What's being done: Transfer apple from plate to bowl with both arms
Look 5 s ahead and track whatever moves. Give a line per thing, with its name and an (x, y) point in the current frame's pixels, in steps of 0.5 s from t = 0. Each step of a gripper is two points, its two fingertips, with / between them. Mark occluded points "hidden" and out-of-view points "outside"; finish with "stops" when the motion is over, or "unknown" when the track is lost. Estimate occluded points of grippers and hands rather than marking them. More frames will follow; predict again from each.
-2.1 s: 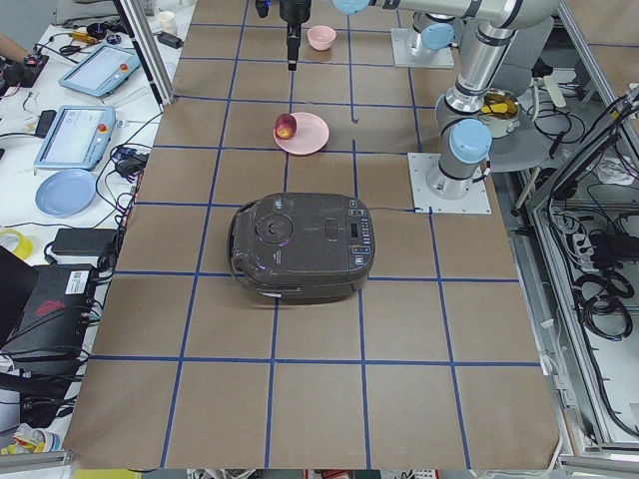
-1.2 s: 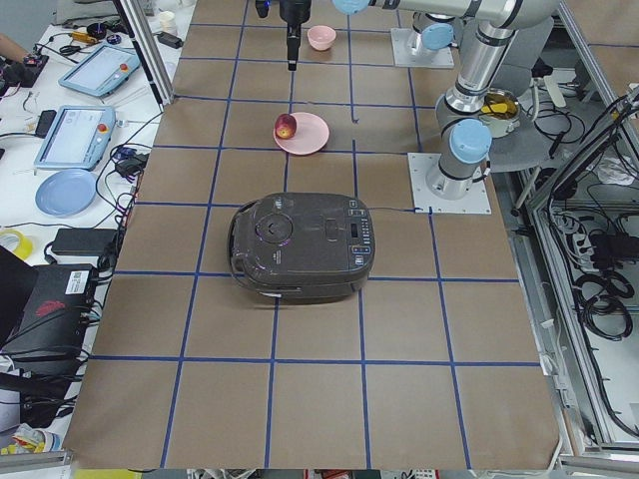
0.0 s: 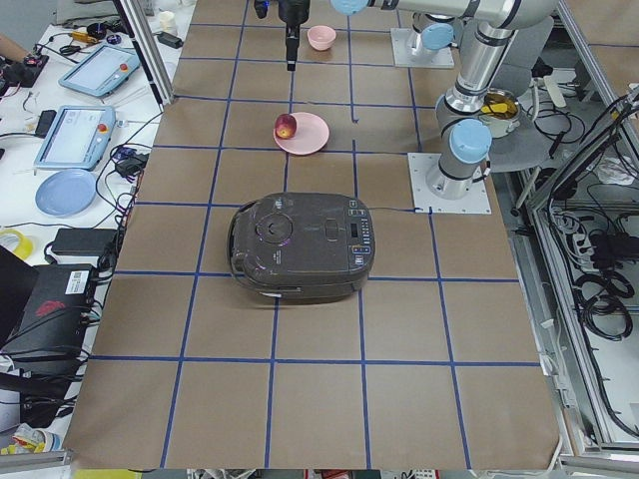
left gripper: (291, 70)/(292, 63) (293, 69)/(294, 62) (290, 71)/(291, 64) (285, 87)/(286, 79) (282, 105)/(283, 96) (279, 123)/(280, 112) (280, 130)/(281, 120) (281, 134)/(283, 124) (281, 131)/(282, 121) (279, 129)/(280, 119) (281, 119)/(282, 109)
right gripper: outside outside outside outside outside (318, 32)/(318, 26) (318, 33)/(318, 27) (318, 34)/(318, 29) (312, 34)/(311, 29) (305, 37)/(305, 33) (307, 50)/(307, 46)

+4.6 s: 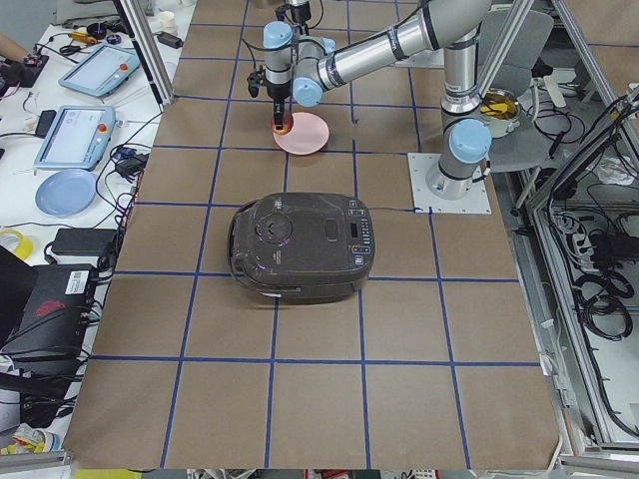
red apple: (283, 123) (285, 111) (289, 97) (296, 78) (303, 59) (306, 58) (308, 61) (310, 65) (311, 68) stops
left gripper: (279, 129)/(280, 119) (282, 117)/(283, 107) (286, 103)/(287, 93) (295, 84)/(295, 75) (303, 65)/(303, 56) (306, 64)/(306, 55) (308, 67)/(308, 58) (309, 71)/(310, 62) stops
right gripper: (305, 38)/(305, 34) (307, 52)/(307, 48) (309, 62)/(309, 58) outside outside outside outside outside outside outside outside

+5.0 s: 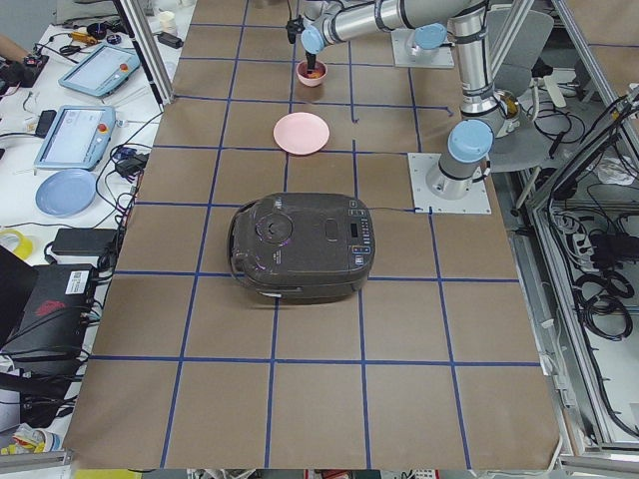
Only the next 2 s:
left gripper: (310, 74)/(310, 64) (299, 74)/(300, 65) (291, 78)/(292, 69) (290, 81)/(291, 72) (296, 68)/(296, 59)

